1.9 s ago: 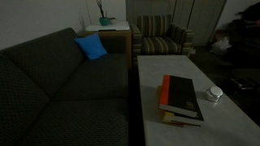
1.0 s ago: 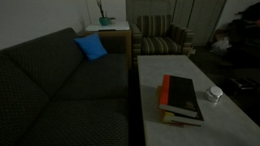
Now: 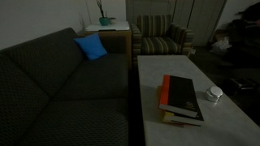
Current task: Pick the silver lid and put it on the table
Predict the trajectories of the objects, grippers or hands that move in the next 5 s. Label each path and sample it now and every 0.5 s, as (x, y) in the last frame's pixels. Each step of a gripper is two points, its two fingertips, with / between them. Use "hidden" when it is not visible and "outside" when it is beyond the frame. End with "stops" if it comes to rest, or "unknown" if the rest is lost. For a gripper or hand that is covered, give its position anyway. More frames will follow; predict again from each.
gripper: outside outside outside outside outside outside outside outside outside outside/(250, 33) outside/(246, 36)

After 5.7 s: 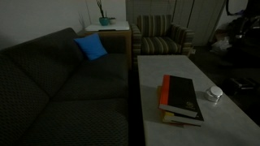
gripper: (257, 42)/(239, 44) (244, 56)/(228, 58) (243, 55)/(227, 57) (237, 68)/(220, 66) (239, 80)/(221, 76) (234, 80)/(214, 76) (232, 84)/(211, 80) (233, 85)/(212, 81) (232, 85)/(212, 81) (238, 90)/(218, 86) (235, 85)/(215, 81)

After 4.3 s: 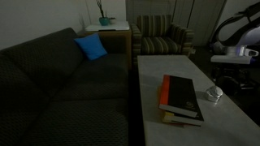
gripper: (238, 90)/(217, 86) (237, 88)/(217, 84) (231, 82)/(212, 80) (227, 80)/(210, 79) (220, 78)/(204, 77) (220, 83)/(204, 83) (224, 88)/(208, 88) (226, 91)/(209, 92) (228, 93)/(210, 93) (225, 90)/(208, 90) (222, 89)/(207, 89)

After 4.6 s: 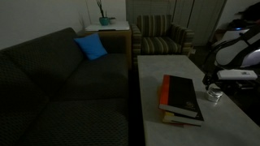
silver lid: (216, 91) (216, 91) (217, 91) (217, 91) (216, 90) (218, 91) (220, 94) (222, 101) (222, 104) (217, 107) (212, 115)
gripper: (224, 89)/(207, 89) (223, 90)/(207, 89) (222, 92)/(209, 91) (221, 92)/(210, 92) (220, 91)/(209, 91) (222, 90)/(210, 90) (223, 92)/(211, 93) (227, 100)/(214, 102) (226, 103)/(214, 105) (219, 106)/(208, 108) (215, 114)/(204, 117)

